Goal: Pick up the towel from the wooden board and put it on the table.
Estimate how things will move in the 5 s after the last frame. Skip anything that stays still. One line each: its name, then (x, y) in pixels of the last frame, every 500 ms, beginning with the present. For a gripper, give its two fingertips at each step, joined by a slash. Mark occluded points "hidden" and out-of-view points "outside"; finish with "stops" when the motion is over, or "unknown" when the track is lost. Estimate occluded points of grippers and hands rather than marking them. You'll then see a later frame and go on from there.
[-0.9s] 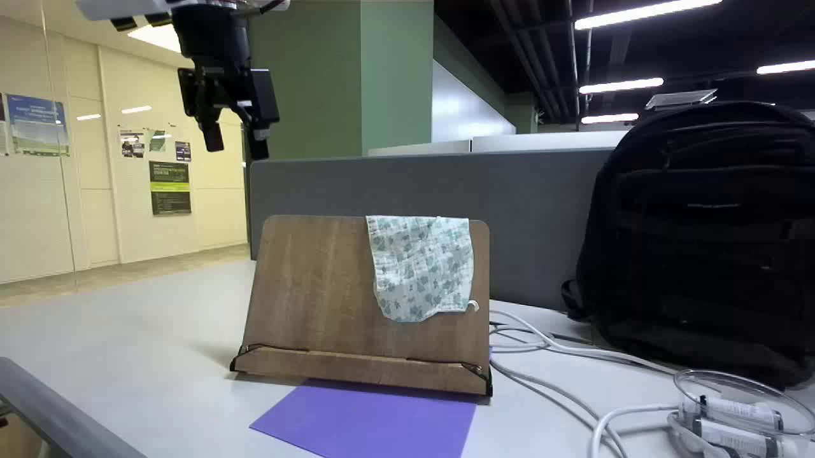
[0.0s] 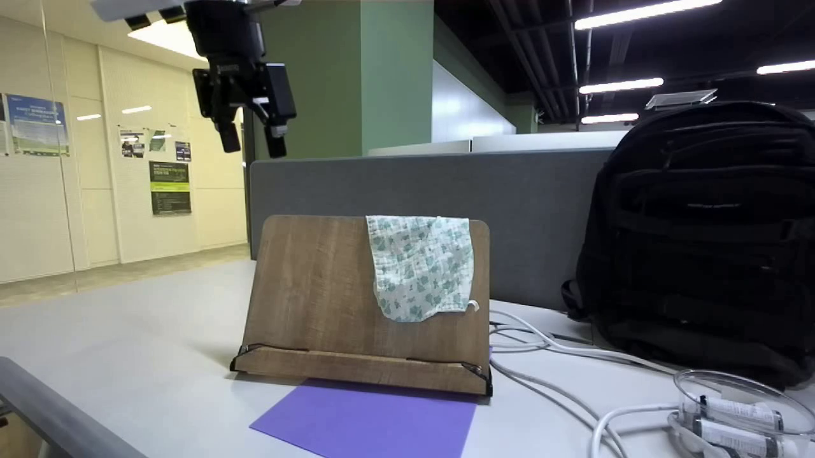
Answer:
black two-finger gripper: (232, 151)/(278, 156) (312, 139)/(366, 135) (317, 146)/(376, 156) (338, 151)/(400, 156) (366, 158)/(429, 164) (382, 170)/(443, 182) (400, 191)/(460, 204) (417, 212)/(478, 221) (419, 227)/(472, 232) (418, 237)/(448, 240) (418, 235)/(424, 237)

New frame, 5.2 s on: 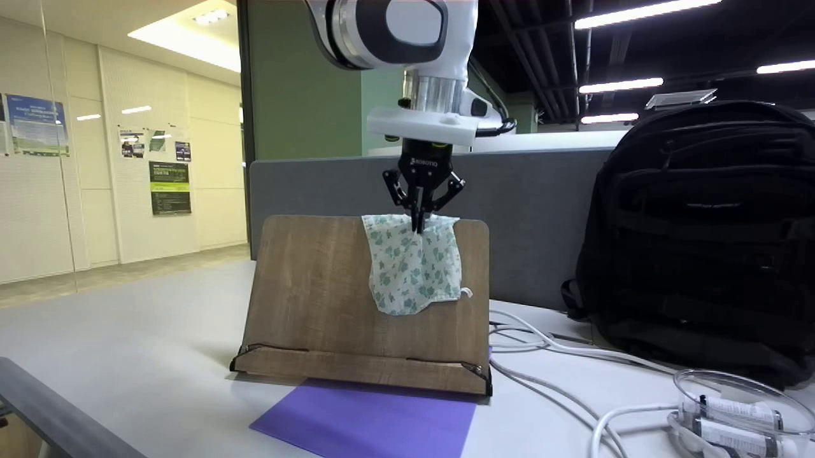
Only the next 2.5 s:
white towel with green pattern: (413, 261) (378, 269) (354, 284) (390, 314) (445, 371) (438, 388)
black two-finger gripper: (415, 232)/(420, 233) (375, 232)/(381, 234) (345, 234)/(353, 235) (377, 251)/(385, 254) (425, 297)/(432, 300) (422, 321)/(429, 323)

